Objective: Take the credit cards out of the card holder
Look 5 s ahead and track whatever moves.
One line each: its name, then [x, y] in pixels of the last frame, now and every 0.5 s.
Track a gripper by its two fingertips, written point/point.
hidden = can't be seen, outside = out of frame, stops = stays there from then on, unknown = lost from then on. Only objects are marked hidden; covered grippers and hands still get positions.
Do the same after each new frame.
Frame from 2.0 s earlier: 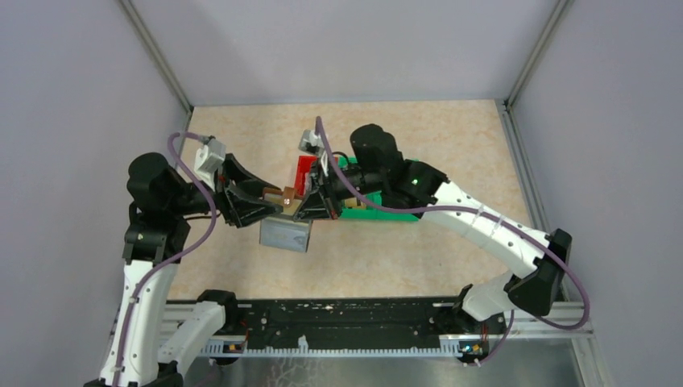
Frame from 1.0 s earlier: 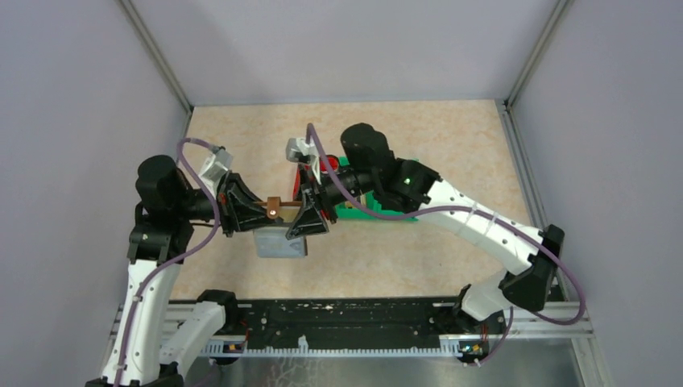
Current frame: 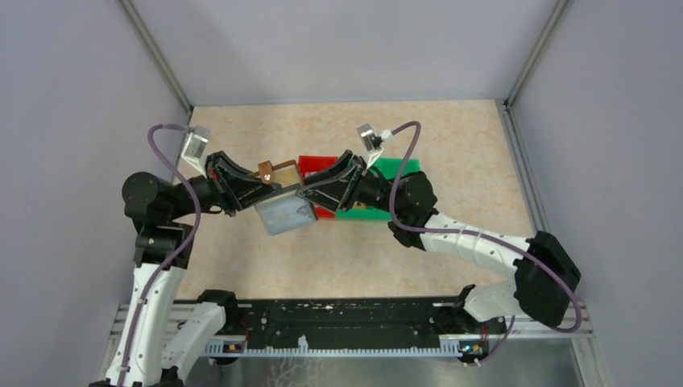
brown card holder with clear sleeves: [283, 198] [284, 198] [283, 206] [292, 209] [298, 216] [301, 220] [299, 221] [291, 218] [290, 209] [290, 199] [288, 192]
gold credit card: [279, 179] [277, 176] [275, 191] [279, 197] [282, 204] [283, 208] [282, 211] [278, 209] [278, 202] [279, 194] [280, 189]
robot's left gripper: [280, 183]/[280, 183] [280, 181]/[280, 182] [282, 184]/[284, 190] [278, 180]/[281, 194] [283, 202]/[284, 220] [282, 210]/[284, 226] [286, 212]/[286, 218] [285, 206]/[285, 209] [285, 206]/[285, 206] [284, 187]/[284, 187] [283, 178]/[283, 178]
robot's right gripper: [296, 190]/[295, 183] [291, 184]/[291, 183] [288, 200]/[288, 200] [295, 199]/[295, 198] [298, 205]/[298, 205] [301, 209]/[301, 208] [299, 211]/[299, 211] [298, 210]/[298, 209] [300, 210]/[300, 210] [316, 179]/[321, 170] [294, 205]/[297, 202]

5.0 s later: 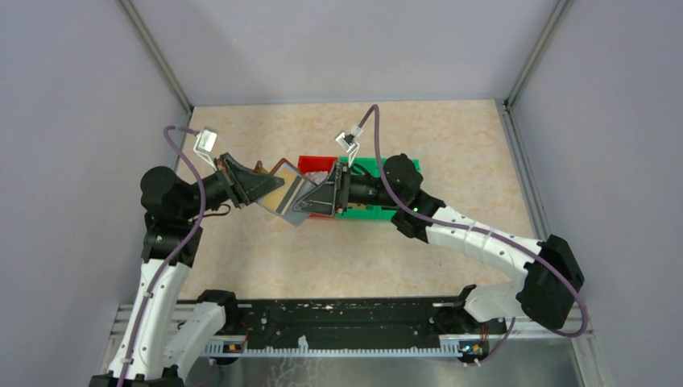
brown card holder with clear sleeves: [288, 191] [287, 188] [287, 185] [287, 186] [288, 184] [289, 182] [289, 181] [288, 181] [288, 182] [285, 177] [279, 170]
gold credit card: [280, 188] [279, 185] [279, 182] [279, 182] [283, 183] [290, 183] [291, 184] [291, 184] [291, 185] [296, 183] [300, 184]
robot's left gripper: [283, 178]/[283, 178] [283, 175]/[283, 175] [281, 171]/[281, 171] [281, 172]/[281, 172] [280, 170]/[281, 172] [281, 169]/[281, 169] [280, 167]/[280, 167] [280, 167]/[280, 167] [280, 168]/[280, 168] [276, 163]/[276, 163] [270, 156]/[270, 156]
robot's right gripper: [293, 205]/[296, 202] [287, 201]/[289, 198] [289, 204]/[291, 202] [285, 195]/[285, 194] [291, 192]/[291, 192] [295, 190]/[295, 190] [298, 192]/[298, 192] [299, 190]/[298, 190] [297, 188]/[297, 188] [301, 189]/[301, 189] [303, 190]/[303, 190]

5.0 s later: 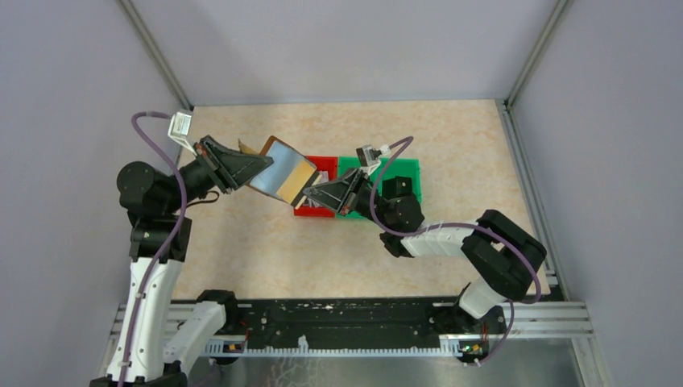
brown card holder with clear sleeves: [280, 171] [274, 160] [279, 167] [279, 171] [280, 176] [281, 179] [281, 181] stops
gold credit card: [300, 184] [308, 189] [329, 188] [348, 190] [356, 192] stops
robot's left gripper: [270, 156]/[270, 156] [264, 147]/[264, 147] [264, 146]/[264, 146] [265, 157]/[265, 157] [265, 162]/[265, 162] [264, 167]/[264, 167] [264, 167]/[264, 167] [265, 169]/[265, 169] [266, 172]/[266, 172] stops
robot's right gripper: [303, 190]/[303, 190] [312, 193]/[312, 193] [339, 167]/[339, 167] [352, 188]/[352, 188] [355, 194]/[355, 194] [348, 192]/[353, 192] [340, 151]/[362, 147] [335, 187]/[347, 166] [321, 194]/[329, 172] [316, 192]/[323, 169] [306, 189]/[315, 165]

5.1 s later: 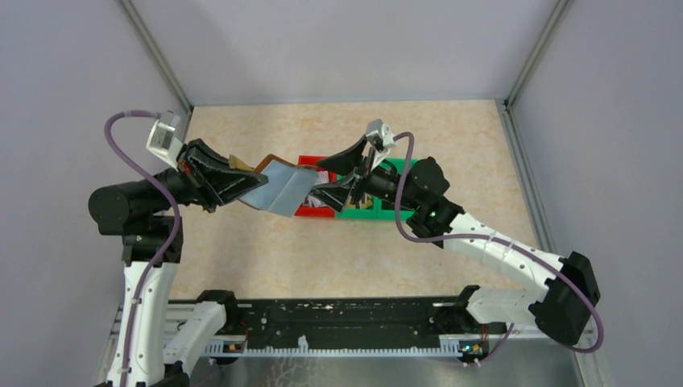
brown card holder with clear sleeves: [277, 185] [278, 190] [279, 196] [280, 202] [282, 209] [292, 208] [300, 192] [293, 185] [287, 194] [286, 203] [289, 204]
silver credit card with black stripe: hidden hidden hidden [275, 203] [274, 205] [283, 202] [291, 186] [286, 179] [278, 187] [277, 196] [280, 200]
robot's left gripper: [267, 174]/[267, 174] [268, 172]/[268, 172] [269, 175]/[269, 175] [273, 187]/[273, 187] [271, 173]/[271, 184] [272, 174]/[276, 188] [271, 184]/[277, 211] [276, 192]/[279, 216] [278, 200]/[279, 213] [279, 195]/[278, 211] [278, 200]/[278, 200]
robot's right gripper: [305, 187]/[315, 163] [304, 189]/[312, 160] [291, 207]/[294, 171] [282, 199]/[285, 172] [279, 203]/[279, 202] [287, 199]/[287, 198] [298, 183]/[298, 182] [299, 176]/[299, 175] [283, 189]/[283, 188] [280, 199]/[280, 199] [281, 203]/[281, 201]

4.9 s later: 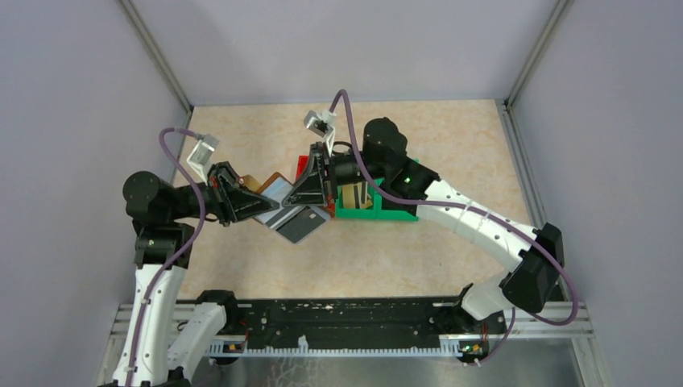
brown card holder with clear sleeves: [289, 206] [290, 195] stops
silver credit card with black stripe: [280, 201] [282, 192] [282, 187] [281, 185] [280, 185] [279, 184] [280, 184] [282, 187] [284, 191] stops
robot's left gripper: [279, 200]/[279, 200] [280, 187]/[280, 187] [280, 183]/[280, 183] [279, 182]/[279, 182] [279, 183]/[279, 183] [279, 183]/[279, 184] [280, 182]/[280, 183] [280, 179]/[280, 180] stops
robot's right gripper: [281, 203]/[281, 202] [306, 160]/[310, 150] [306, 199]/[306, 194] [293, 203]/[293, 199] [289, 197]/[288, 195] [284, 193]/[284, 193] [284, 193]/[284, 193] [287, 194]/[287, 194] [289, 197]/[289, 197] stops

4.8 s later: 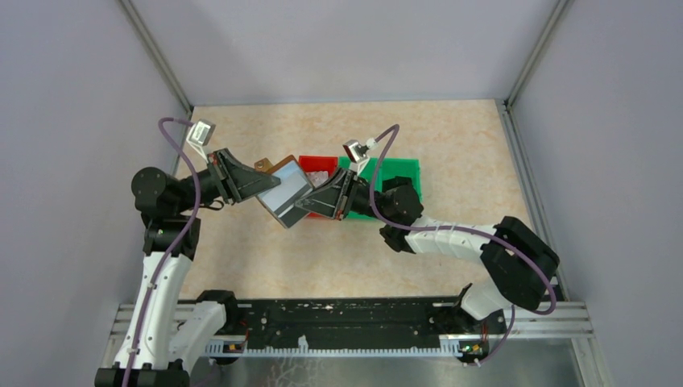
brown card holder with clear sleeves: [286, 191] [286, 192] [285, 190] [284, 186] [283, 183] [283, 177] [279, 169] [275, 167] [275, 171] [276, 174] [277, 177]
silver credit card with black stripe: [285, 192] [286, 195] [286, 195] [288, 196] [290, 198] [300, 206] [308, 206] [310, 192] stops
robot's left gripper: [279, 178]/[279, 178] [278, 177]/[278, 177] [277, 173]/[277, 173] [274, 169]/[274, 169] [274, 170]/[274, 170] [272, 162]/[272, 162] [266, 155]/[266, 155] [263, 153]/[263, 153] [263, 159]/[263, 159] [264, 163]/[264, 163] [264, 165]/[264, 165]
robot's right gripper: [294, 201]/[293, 200] [293, 200]/[293, 200] [295, 202]/[294, 202] [297, 204]/[297, 204] [294, 204]/[293, 204] [306, 219]/[305, 219] [316, 214]/[316, 214] [314, 195]/[314, 195] [320, 193]/[320, 193] [318, 191]/[322, 190] [312, 168]/[326, 161]

